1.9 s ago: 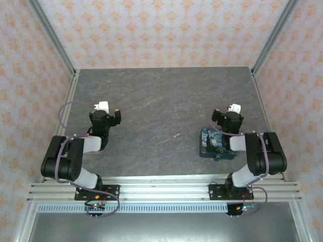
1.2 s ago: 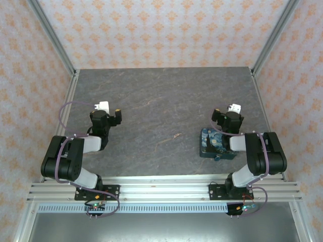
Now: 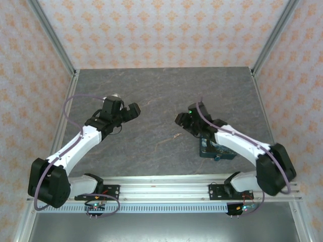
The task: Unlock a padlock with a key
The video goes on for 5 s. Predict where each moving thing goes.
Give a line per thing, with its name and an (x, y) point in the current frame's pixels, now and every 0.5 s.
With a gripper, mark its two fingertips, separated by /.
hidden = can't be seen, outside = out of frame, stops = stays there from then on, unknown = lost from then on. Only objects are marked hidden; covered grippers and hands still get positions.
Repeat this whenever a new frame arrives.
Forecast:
robot's left gripper: (124, 115)/(139, 109) (124, 118)/(140, 111) (127, 119)/(142, 112) (129, 119)/(143, 113) (130, 120)/(145, 113) (135, 125)/(148, 116) (142, 128)/(153, 119) (155, 132)/(163, 123) (158, 129)/(165, 121) (155, 129)/(162, 120) (154, 130)/(162, 121)
robot's right gripper: (174, 121)/(182, 124) (174, 132)/(179, 135) (170, 133)/(176, 135) (172, 135)/(177, 137) (174, 137)/(175, 137) (173, 139)/(173, 139) (170, 133)/(170, 133) (171, 132)/(171, 132) (171, 130)/(171, 130) (167, 133)/(167, 133) (167, 132)/(172, 135)

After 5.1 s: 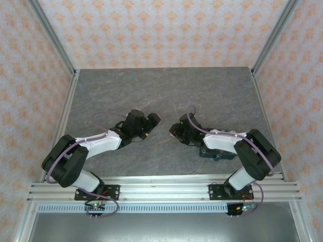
robot's left gripper: (154, 130)/(162, 121) (153, 130)/(162, 121) (153, 130)/(162, 121) (147, 128)/(156, 118) (147, 129)/(156, 119) (147, 129)/(156, 119) (146, 129)/(156, 119) (147, 131)/(157, 121) (158, 134)/(166, 126) (161, 132)/(168, 126) (164, 132)/(170, 127)
robot's right gripper: (168, 132)/(173, 135) (168, 134)/(173, 136) (162, 129)/(168, 131) (160, 134)/(167, 134) (162, 138)/(168, 135) (165, 138)/(168, 136) (168, 137)/(168, 137) (169, 139)/(169, 139) (166, 136)/(166, 136) stops

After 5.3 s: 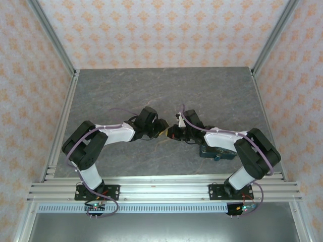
small metal key: (167, 134) (165, 133) (164, 129) (163, 124) (163, 123) (163, 124) (162, 125) stops
robot's left gripper: (166, 132)/(170, 128) (167, 130)/(171, 127) (166, 123)/(171, 118) (165, 121)/(168, 116) (166, 119)/(167, 117) (166, 118)/(166, 118) (165, 119)/(165, 119) stops
robot's right gripper: (164, 135)/(164, 135) (164, 133)/(164, 133) (163, 129)/(163, 129) (161, 124)/(161, 124) (161, 125)/(161, 125) (162, 125)/(162, 125) (171, 120)/(177, 122) (162, 126)/(167, 126) (158, 124)/(161, 124) stops

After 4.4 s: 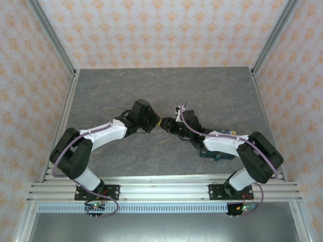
small metal key: (160, 125) (160, 125) (160, 125) (165, 124) (170, 123) hidden hidden hidden hidden hidden hidden
blue Starry Night tin box: (219, 144) (219, 144) (219, 144) (219, 144) (219, 144) (219, 144) (219, 144) (213, 144) (198, 147) (188, 148) (184, 145)
small teal padlock: (217, 158) (217, 158) (217, 158) (217, 158) (217, 158) (217, 158) (217, 158) (213, 159) (199, 162) (190, 162) (186, 159)
robot's left gripper: (163, 121)/(163, 121) (163, 121)/(163, 121) (163, 121)/(163, 121) (163, 121)/(163, 121) (161, 123)/(165, 118) (151, 122)/(162, 111) (150, 123)/(162, 113) (152, 122)/(163, 113) (156, 136)/(168, 127) (168, 149)/(179, 141) (168, 145)/(178, 135)
robot's right gripper: (157, 124)/(160, 124) (158, 126)/(161, 126) (157, 125)/(160, 125) (157, 125)/(158, 125) (160, 123)/(160, 123) (194, 113)/(194, 113) (234, 125)/(234, 125) (237, 139)/(237, 139) (212, 141)/(212, 141) (205, 141)/(205, 141) (200, 135)/(200, 135)

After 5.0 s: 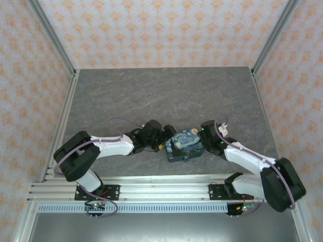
small metal key: hidden hidden (195, 118) (180, 114) (169, 111) (168, 111) (168, 111) (167, 110) (164, 107) (162, 101) (161, 99)
blue Starry Night tin box: (184, 145) (175, 139) (166, 133) stops
small teal padlock: (186, 159) (176, 153) (166, 147) stops
robot's left gripper: (167, 145)/(178, 135) (153, 131)/(163, 120) (144, 122)/(155, 112) (150, 110)/(160, 104) (162, 109)/(168, 104) (168, 107)/(171, 104) (170, 107)/(171, 106) (170, 106)/(170, 106) (165, 101)/(165, 101) (164, 97)/(164, 97) (163, 95)/(163, 95)
robot's right gripper: (199, 135)/(199, 135) (182, 122)/(182, 122) (193, 119)/(193, 119) (179, 111)/(179, 111) (167, 111)/(167, 111) (167, 111)/(167, 111) (167, 111)/(167, 111) (171, 110)/(173, 113) (180, 99)/(186, 105) (165, 92)/(167, 96) (158, 96)/(159, 99)

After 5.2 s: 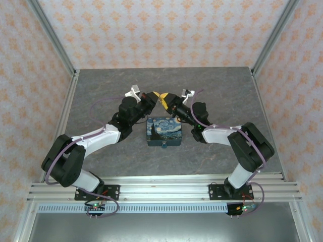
small metal key: (160, 100) (158, 100) (157, 101) (156, 102) stops
robot's left gripper: (162, 95)/(162, 95) (161, 96)/(161, 96) (160, 97)/(160, 97) (159, 97)/(159, 97) (159, 97)/(159, 97) (158, 97)/(158, 97) (155, 99)/(155, 99) stops
robot's right gripper: (159, 97)/(159, 99) (157, 100)/(157, 102) (157, 101)/(157, 101) (156, 99)/(156, 100) (155, 99)/(156, 101) (155, 102)/(155, 103) stops

